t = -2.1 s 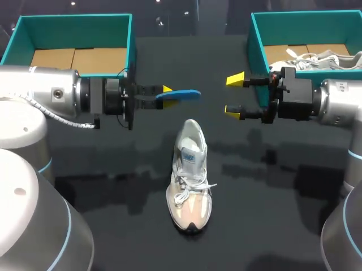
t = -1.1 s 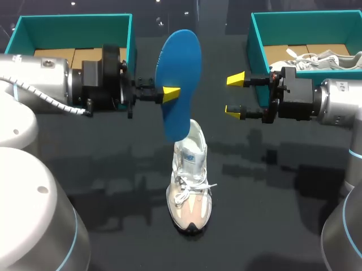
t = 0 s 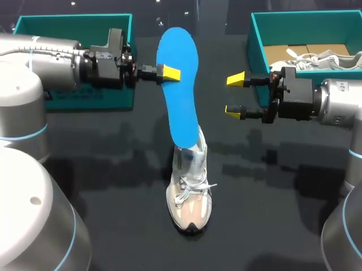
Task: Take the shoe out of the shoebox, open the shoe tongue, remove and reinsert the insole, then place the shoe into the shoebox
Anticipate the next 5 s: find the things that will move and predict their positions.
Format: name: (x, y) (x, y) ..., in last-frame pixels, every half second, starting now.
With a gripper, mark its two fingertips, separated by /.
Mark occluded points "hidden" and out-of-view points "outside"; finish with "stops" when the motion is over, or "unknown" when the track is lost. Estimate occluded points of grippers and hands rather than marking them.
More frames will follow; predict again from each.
blue and black insole: (180, 85) (184, 94) (187, 98) stops
robot's left gripper: (179, 77)/(179, 76) (184, 84)/(184, 83) (186, 87)/(186, 86) stops
robot's right gripper: (226, 83)/(225, 108) (226, 83)/(225, 108) (220, 66)/(229, 91) (193, 44)/(215, 69) (170, 44)/(205, 62) (149, 52)/(192, 57) (143, 57)/(186, 51) (156, 45)/(199, 40) (178, 48)/(219, 52) (189, 58)/(226, 71) (195, 65)/(225, 85)

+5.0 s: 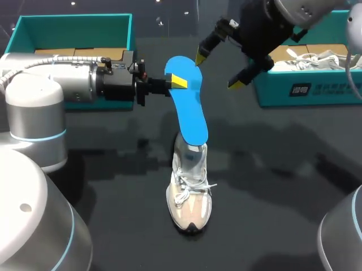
blue and black insole: (188, 98) (187, 97) (185, 91) (178, 77) (166, 63) (164, 57) (163, 57) (167, 70) (175, 77) (184, 79) (188, 80)
robot's left gripper: (186, 87)/(186, 86) (186, 87)/(186, 86) (183, 81)/(183, 79) (177, 73)/(178, 73) (166, 64)/(166, 65) (166, 65)/(166, 67) (165, 64)/(166, 66) (167, 75)/(167, 77) (174, 78)/(174, 80) (185, 79)/(184, 80) (188, 81)/(188, 83)
robot's right gripper: (195, 65)/(225, 85) (203, 73)/(224, 95) (212, 77)/(221, 102) (218, 80)/(218, 105) (217, 80)/(216, 106) (217, 81)/(215, 106) (217, 81)/(215, 106) (216, 80)/(215, 106) (211, 80)/(212, 107) (198, 83)/(199, 108) (188, 84)/(189, 103)

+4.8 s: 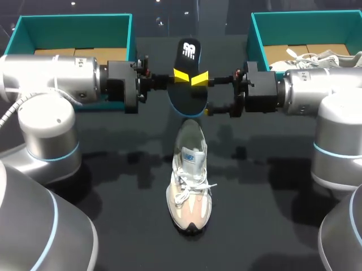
blue and black insole: (188, 80) (188, 81) (188, 81) (189, 82) (197, 81) (200, 74) (200, 74) (199, 77) (199, 81) (198, 84) (196, 85)
robot's left gripper: (188, 81)/(187, 82) (188, 81)/(188, 83) (188, 82)/(188, 84) (186, 79)/(186, 84) (167, 72)/(160, 99) (163, 66)/(152, 97) (154, 79)/(141, 111) (154, 85)/(144, 115) (156, 114)/(151, 140) (160, 124)/(154, 150) (165, 132)/(158, 158)
robot's right gripper: (191, 84)/(192, 106) (185, 85)/(186, 98) (181, 87)/(181, 94) (181, 91)/(181, 92) (192, 93)/(192, 94) (194, 87)/(194, 88) (192, 91)/(192, 92) (192, 89)/(192, 89) (194, 95)/(194, 96) (193, 99)/(193, 99) (189, 100)/(189, 100)

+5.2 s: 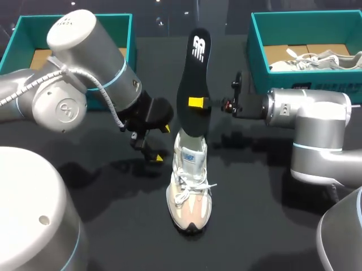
blue and black insole: (195, 86) (192, 88) (192, 90) (192, 92) (192, 94) (192, 100) (191, 106) (191, 112) (190, 117) (188, 122) (188, 124)
robot's left gripper: (165, 134)/(159, 160) (168, 133)/(162, 158) (172, 133)/(166, 158) (174, 133)/(169, 157) stops
robot's right gripper: (188, 102)/(188, 102) (185, 105)/(185, 105) (186, 108)/(186, 107) (187, 111)/(187, 110) (186, 112)/(186, 111) (185, 118)/(185, 118) (184, 124)/(184, 124) (184, 134)/(184, 133) (183, 143)/(183, 143) (183, 149)/(183, 148) (182, 149)/(182, 147)

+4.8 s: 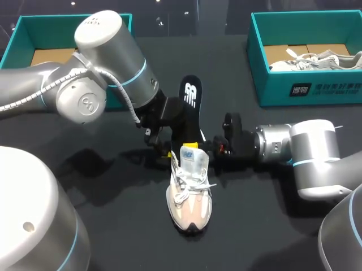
blue and black insole: (188, 125) (187, 123) (188, 123) (189, 124) (192, 135) (191, 138) (192, 138) (191, 143) (191, 153) (191, 153) (190, 160)
robot's right gripper: (182, 149)/(182, 148) (182, 147)/(181, 145) (179, 141)/(178, 138) (179, 132)/(179, 131) (181, 145)/(181, 145) (178, 148)/(178, 147) (181, 135)/(181, 132) (182, 139)/(182, 138) (180, 150)/(180, 150) (179, 135)/(180, 134) (181, 148)/(181, 148)

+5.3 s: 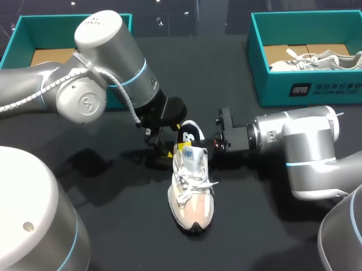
blue and black insole: (190, 165) (191, 169) (192, 173) stops
robot's left gripper: (176, 133)/(170, 157) (176, 133)/(170, 157) (176, 133)/(170, 157) (176, 133)/(170, 157) (176, 132)/(170, 156) (174, 128)/(168, 153) (166, 123)/(157, 148) (148, 114)/(134, 138) (133, 105)/(114, 127) (119, 88)/(96, 106) (116, 86)/(91, 104)
robot's right gripper: (178, 149)/(178, 148) (181, 136)/(182, 134) (184, 148)/(185, 148) (181, 142)/(182, 140) (183, 146)/(183, 146) (184, 141)/(187, 139) (198, 138)/(202, 137) (215, 132)/(221, 132) (232, 123)/(240, 125) (220, 122)/(221, 122) (213, 123)/(213, 123)

